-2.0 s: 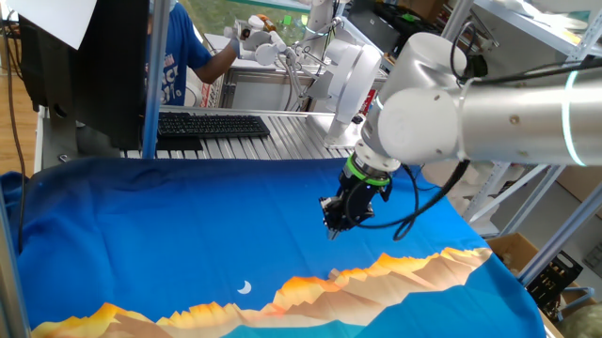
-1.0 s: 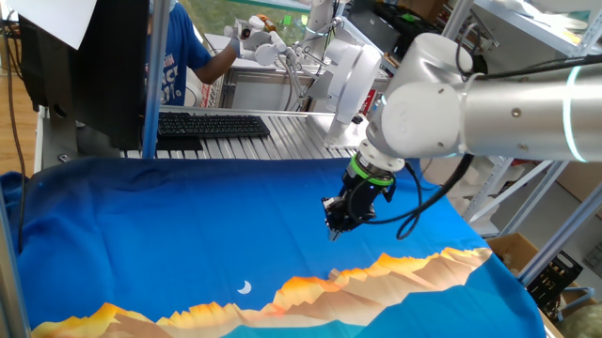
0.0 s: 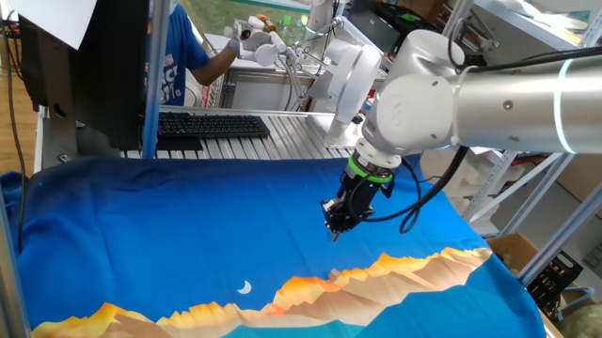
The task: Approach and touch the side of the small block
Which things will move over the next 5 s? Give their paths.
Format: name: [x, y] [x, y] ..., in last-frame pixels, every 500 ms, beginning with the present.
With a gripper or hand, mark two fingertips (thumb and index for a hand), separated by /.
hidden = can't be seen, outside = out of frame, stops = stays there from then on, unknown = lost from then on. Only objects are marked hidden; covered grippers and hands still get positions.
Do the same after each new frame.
operator's gloved hand: [252, 33]/[267, 36] [250, 35]/[266, 38] [249, 37]/[264, 39] [252, 39]/[267, 42] [251, 42]/[266, 45] [249, 44]/[265, 46] [250, 41]/[266, 44] [251, 40]/[267, 43] [253, 45]/[268, 49] [255, 51]/[270, 54] [253, 50]/[268, 54]

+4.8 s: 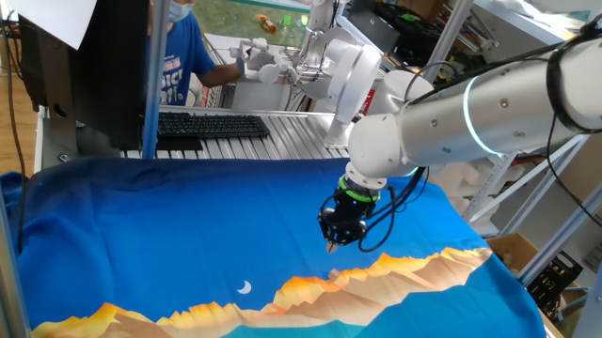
black robot gripper: [327, 251]/[331, 253] [319, 242]/[323, 244] [318, 241]/[322, 243] [318, 241]/[322, 243] [319, 241]/[323, 243] [319, 241]/[323, 243] [319, 241]/[322, 243] [317, 244]/[321, 246] [318, 250]/[321, 252] [317, 254]/[321, 256] [318, 258]/[322, 260]
operator's gloved hand: [255, 52]/[270, 55] [250, 48]/[266, 52] [250, 48]/[266, 52] [250, 39]/[266, 42] [250, 30]/[266, 33] [257, 19]/[273, 22] [261, 12]/[278, 14] [260, 15]/[277, 17] [261, 22]/[278, 24] [262, 26]/[279, 29] [262, 30]/[279, 32]

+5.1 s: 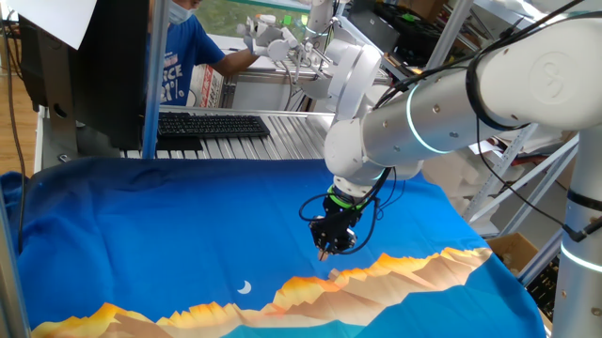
black robot gripper: [319, 259]/[323, 260] [319, 260]/[323, 262] [319, 262]/[323, 264] [318, 262]/[326, 266] [313, 259]/[332, 270] [309, 253]/[338, 273] [306, 253]/[333, 269] [306, 255]/[326, 266] [309, 260]/[318, 264] [311, 262]/[322, 268] [311, 263]/[325, 269]

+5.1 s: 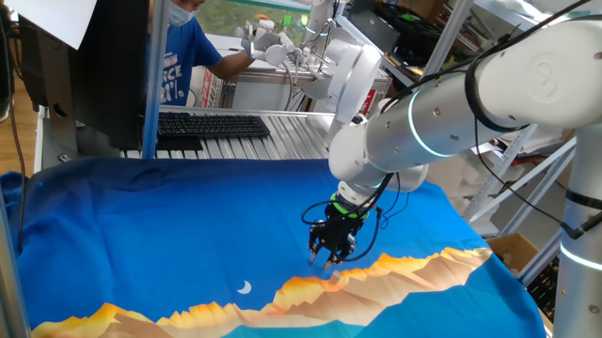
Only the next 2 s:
black robot gripper: [310, 263]/[325, 269] [306, 258]/[332, 271] [302, 253]/[338, 273] [300, 251]/[331, 269] [297, 247]/[326, 265]

